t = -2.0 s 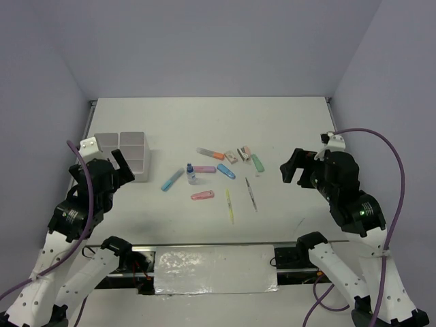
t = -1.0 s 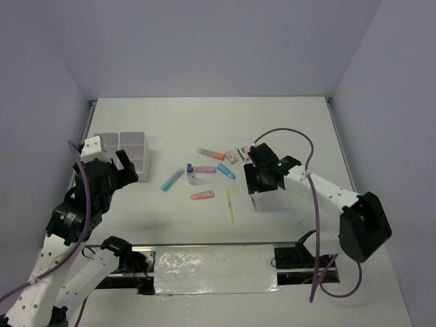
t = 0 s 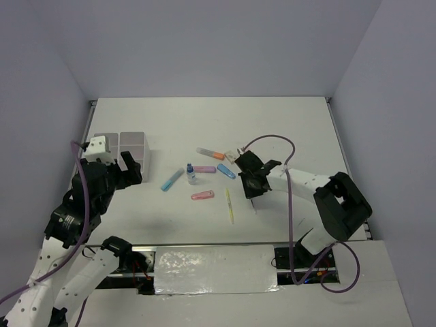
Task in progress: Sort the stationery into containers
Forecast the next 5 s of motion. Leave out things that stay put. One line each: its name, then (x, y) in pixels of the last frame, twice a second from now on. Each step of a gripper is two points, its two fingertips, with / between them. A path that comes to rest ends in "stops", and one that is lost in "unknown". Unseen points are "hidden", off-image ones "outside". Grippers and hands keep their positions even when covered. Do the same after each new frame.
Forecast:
dark pen with clear barrel: (250, 196) (272, 183) (294, 170) (302, 165) (301, 165) (299, 165) (297, 166) (286, 166) (228, 190) (214, 188) (209, 188)
clear pen cap: hidden hidden hidden hidden hidden hidden hidden hidden (173, 125) (188, 151) (185, 155)
robot's left gripper: (113, 167)/(140, 163) (186, 148)/(207, 157) (244, 163)/(256, 174) (255, 167)/(265, 177) (254, 170)/(263, 179) (254, 171)/(262, 179) (256, 171)/(260, 175) (255, 159)/(255, 159) (170, 111)/(170, 111) (189, 147)/(189, 147) (187, 149)/(187, 149)
robot's right gripper: (250, 195)/(250, 195) (283, 168)/(283, 168) (301, 165)/(301, 165) (301, 166)/(301, 166) (301, 166)/(301, 166) (300, 166)/(300, 166) (297, 167)/(297, 167) (288, 167)/(288, 167) (233, 188)/(233, 188) (215, 187)/(215, 187) (205, 191)/(205, 191)

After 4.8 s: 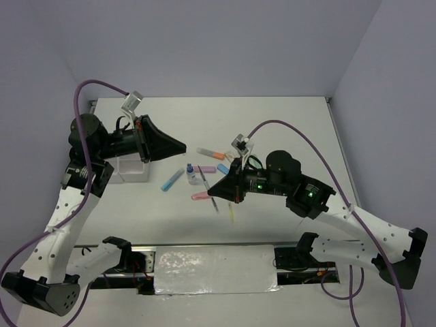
dark pen with clear barrel: (208, 189) (209, 187) (208, 190) (206, 190) (205, 188) (206, 186) (206, 184) (204, 181) (202, 178) (201, 176) (198, 168)
clear pen cap: (185, 153) (186, 159) (187, 162) (189, 163) (190, 162) (191, 163) (191, 162) (191, 162) (190, 160) (190, 159) (187, 149)
robot's left gripper: (186, 148)/(186, 148) (188, 154)/(188, 154) (188, 158)/(188, 158) (191, 159)/(191, 159) (192, 158)/(192, 158) (192, 158)/(192, 158) (193, 158)/(193, 158) stops
robot's right gripper: (209, 190)/(209, 190) (210, 189)/(210, 189) (208, 190)/(208, 190) (206, 190)/(206, 190) (205, 188)/(205, 188) (206, 185)/(206, 185) (206, 184)/(206, 184) (205, 180)/(205, 180) (203, 177)/(203, 177) (203, 176)/(203, 176) (198, 166)/(198, 166)

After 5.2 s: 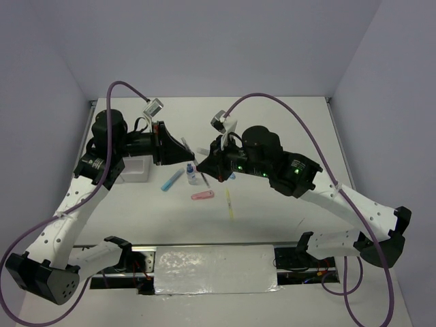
dark pen with clear barrel: (196, 164) (196, 164) (197, 165) (196, 163) (197, 163) (198, 162) (193, 158) (191, 149) (195, 143) (195, 145) (188, 147)
clear pen cap: (185, 144) (185, 144) (186, 144) (185, 141) (189, 145) (189, 144) (186, 140) (188, 131) (194, 125) (193, 127) (190, 131)
robot's left gripper: (194, 155)/(195, 157) (194, 156)/(194, 157) (196, 157)/(196, 158) (194, 141)/(196, 152) (193, 133)/(197, 138) (197, 137)/(197, 139) (194, 134)/(195, 135) (192, 124)/(194, 126) (196, 140)/(201, 144) (194, 137)/(200, 142) (196, 141)/(196, 141)
robot's right gripper: (198, 166)/(198, 166) (196, 169)/(198, 166) (194, 175)/(195, 174) (192, 173)/(193, 171) (194, 172)/(195, 171) (195, 171)/(196, 170) (189, 165)/(191, 164) (181, 156)/(182, 155) (188, 153)/(189, 152) (189, 156)/(190, 154) (190, 159)/(192, 157)

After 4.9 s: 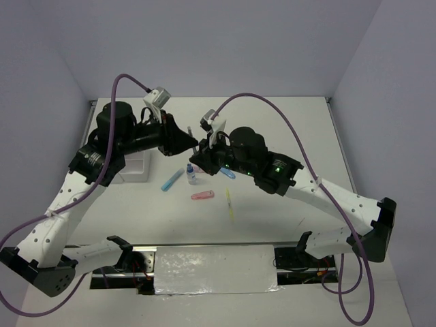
dark pen with clear barrel: (194, 149) (166, 139) hidden hidden hidden hidden hidden (122, 144) stops
robot's left gripper: (195, 140)/(199, 142) (173, 128)/(174, 128) (122, 119)/(123, 118) (112, 115)/(112, 115) (118, 123)/(118, 123) (114, 140)/(131, 126) (147, 126)/(171, 117) (217, 189)/(240, 189) (220, 202)/(239, 200) (225, 202)/(232, 201) (228, 209)/(229, 209)
robot's right gripper: (190, 158)/(192, 157) (200, 176)/(219, 160) (222, 182)/(241, 169) (221, 184)/(239, 168) (219, 183)/(237, 166) (220, 180)/(240, 164) (241, 164)/(264, 157) (274, 158)/(293, 159) (276, 157)/(296, 159) (270, 159)/(289, 160) (259, 161)/(277, 161)

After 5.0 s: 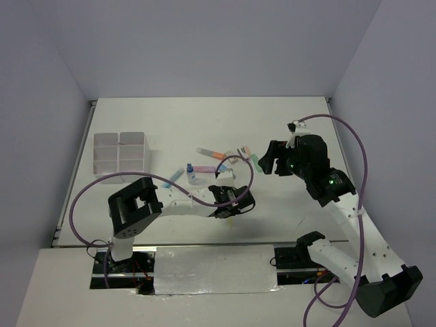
thin yellow highlighter pen: (230, 208) (205, 202) (180, 196) (174, 199) (174, 198) (174, 198) (174, 198) (179, 198) (193, 200) (206, 198) (217, 193)
robot's left gripper: (228, 209)/(229, 209) (215, 203)/(217, 203) (180, 189)/(183, 189) (178, 194)/(180, 195) (178, 193)/(179, 194) (177, 193)/(179, 194) (177, 193)/(179, 194) (177, 193)/(179, 194) (188, 196)/(190, 197) (224, 192)/(225, 193) (228, 186)/(230, 187)
robot's right gripper: (259, 161)/(277, 161) (249, 166)/(266, 161) (246, 160)/(255, 155) (242, 163)/(249, 157) (241, 161)/(247, 155) (242, 167)/(249, 161) (241, 168)/(249, 161) (245, 165)/(246, 164) (245, 156)/(246, 156) (244, 152)/(245, 153) (242, 157)/(242, 157)

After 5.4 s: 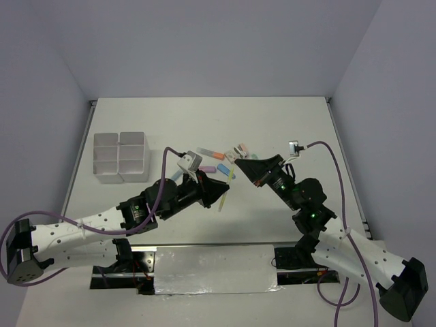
thin yellow highlighter pen: (226, 189) (226, 189) (225, 189) (222, 188) (219, 188) (219, 185) (221, 182) hidden hidden hidden hidden
clear highlighter cap: (235, 162) (233, 163) (231, 164) (228, 165) (225, 166) (223, 166) (221, 166) hidden hidden hidden hidden
robot's left gripper: (227, 185)/(229, 185) (227, 184)/(229, 185) (226, 184)/(227, 185) (223, 181)/(225, 182) (219, 182)/(221, 183) (218, 180)/(219, 181) (220, 179)/(222, 180) (221, 177)/(221, 177) (220, 178)/(220, 178) (216, 176)/(216, 176) (212, 179)/(212, 179)
robot's right gripper: (237, 159)/(237, 159) (235, 159)/(235, 159) (233, 161)/(233, 161) (229, 163)/(229, 163) (225, 165)/(225, 165) (224, 165)/(224, 164) (222, 167)/(223, 166) (216, 175)/(218, 172) (210, 174)/(212, 171) (204, 174)/(206, 170) (200, 176)/(200, 174)

